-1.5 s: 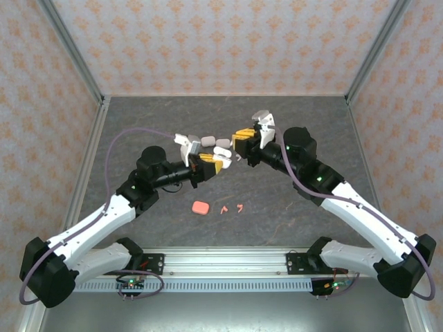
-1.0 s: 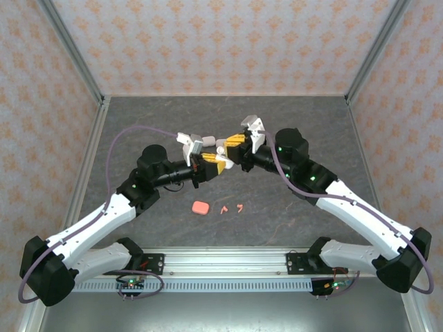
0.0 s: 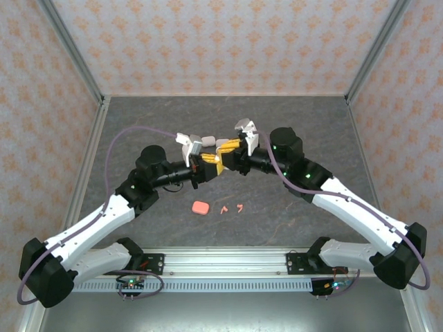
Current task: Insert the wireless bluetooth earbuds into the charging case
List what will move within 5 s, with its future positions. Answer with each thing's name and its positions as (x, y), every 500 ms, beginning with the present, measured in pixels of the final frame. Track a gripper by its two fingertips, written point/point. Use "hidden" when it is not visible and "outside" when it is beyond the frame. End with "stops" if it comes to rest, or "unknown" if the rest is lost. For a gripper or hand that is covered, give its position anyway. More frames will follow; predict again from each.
white charging case: (224, 158) (222, 159) (220, 159) (215, 160) (214, 161) (213, 161) (213, 161) (213, 161) (218, 160) (224, 158) (228, 158)
white earbud: (218, 158) (217, 159) (215, 161) (210, 162) (209, 163) (209, 163) (208, 163) (208, 163) (214, 161) (219, 159) (223, 158)
robot's left gripper: (222, 160)/(224, 163) (221, 160)/(222, 162) (218, 162)/(219, 165) (213, 163)/(214, 166) (211, 164)/(213, 167) (210, 164)/(212, 167) (210, 164)/(211, 167) (210, 164)/(212, 167) (220, 160)/(221, 163) (225, 160)/(227, 163) (225, 160)/(227, 162)
robot's right gripper: (218, 153)/(221, 148) (216, 146)/(226, 135) (237, 128)/(252, 124) (236, 141)/(250, 141) (235, 149)/(246, 149) (235, 153)/(243, 152) (236, 155)/(241, 155) (239, 154)/(243, 153) (241, 138)/(244, 137) (238, 139)/(241, 136) (233, 147)/(236, 144)

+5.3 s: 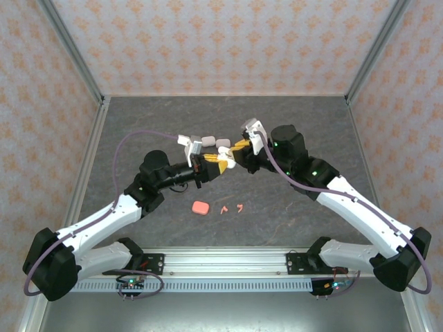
robot's right gripper: (233, 149)/(236, 146) (230, 152)/(234, 149) (228, 151)/(232, 148) (226, 152)/(231, 147) (224, 150)/(232, 142) (234, 141)/(245, 134) (231, 146)/(240, 138) (223, 154)/(229, 148) (227, 157)/(231, 149) (232, 160)/(239, 149) (243, 155)/(256, 142)

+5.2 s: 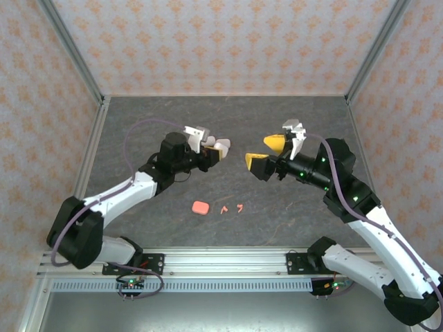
white charging case: (220, 150) (208, 154) (208, 158) stops
pink charging case: (201, 207) (201, 207) (201, 207) (201, 207) (201, 207) (201, 207) (201, 207) hidden hidden hidden (216, 165)
robot's left gripper: (218, 151)/(221, 152) (207, 155)/(210, 155) (208, 158)/(211, 158) (203, 160)/(210, 159) (188, 147)/(200, 146) (158, 158)/(177, 155) (143, 172)/(164, 167) (139, 173)/(161, 167) (139, 173)/(161, 167) (140, 169)/(162, 163) (170, 151)/(186, 151)
robot's right gripper: (248, 155)/(264, 140) (250, 150)/(269, 139) (252, 148)/(272, 138) (255, 150)/(277, 143) (255, 157)/(275, 153) (226, 190)/(244, 182) (200, 214)/(213, 198) (198, 218)/(209, 201) (199, 216)/(206, 205) (210, 204)/(215, 196) (217, 172)/(223, 163)

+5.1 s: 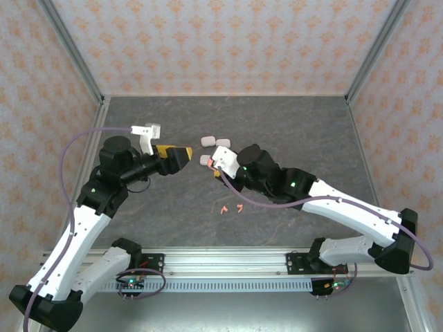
pink charging case: (216, 165) (217, 162) (217, 160) (217, 158) (217, 160) (217, 163) (216, 164) (212, 165) (207, 166) (204, 168) (202, 170)
robot's left gripper: (176, 148)/(190, 150) (198, 155)/(209, 159) (212, 160)/(218, 163) (217, 161)/(220, 163) (213, 158)/(215, 160) (217, 164)/(219, 167) (217, 163)/(219, 167) (218, 164)/(219, 168) (207, 169)/(209, 173) (201, 173)/(203, 177) (200, 174)/(202, 178)
robot's right gripper: (218, 169)/(224, 159) (219, 166)/(224, 155) (219, 166)/(224, 155) (219, 166)/(226, 152) (234, 171)/(252, 144) (224, 167)/(236, 147) (225, 154)/(237, 139) (234, 148)/(246, 135) (236, 166)/(245, 160) (223, 201)/(231, 197) (218, 204)/(226, 200)

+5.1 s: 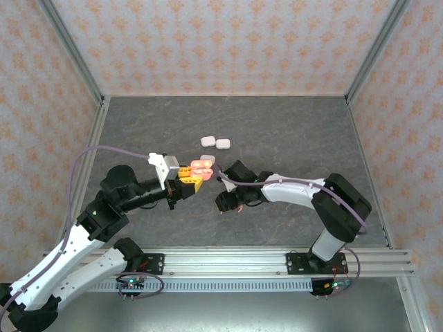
pink charging case: (201, 170) (201, 171) (201, 171) (205, 172) (207, 171) (209, 170) (212, 169) (212, 170) (213, 170) (213, 169) (213, 166)
pink earbud: (224, 210) hidden (223, 210) (228, 181) (222, 175) (216, 170) (209, 164) stops
robot's left gripper: (200, 174)/(202, 178) (200, 175)/(202, 179) (199, 175)/(201, 179) (203, 176)/(205, 180) (209, 173)/(211, 177) (211, 172)/(213, 176) (211, 173)/(213, 176) (211, 173)/(213, 176) (212, 174)/(214, 178) (212, 174)/(214, 177) (212, 168)/(213, 171)
robot's right gripper: (219, 205)/(227, 201) (221, 210)/(226, 207) (224, 208)/(227, 206) (231, 179)/(235, 177) (237, 157)/(240, 154) (224, 157)/(227, 153) (212, 162)/(215, 158) (213, 165)/(215, 161) (210, 172)/(214, 163) (216, 168)/(225, 152) (224, 158)/(237, 145)

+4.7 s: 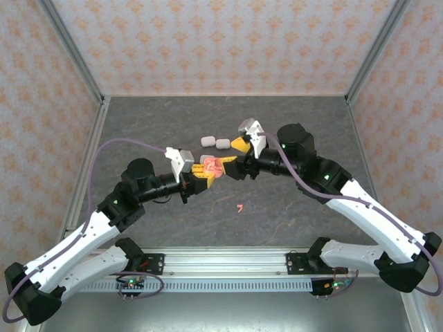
robot's right gripper: (221, 160)/(232, 145) (223, 159)/(236, 145) (216, 165)/(223, 151) (211, 167)/(217, 155) (211, 168)/(216, 156) (237, 156)/(250, 145) (243, 181)/(260, 178) (239, 199)/(253, 199) (236, 209)/(248, 207) (232, 206)/(241, 205) (230, 207)/(238, 205)

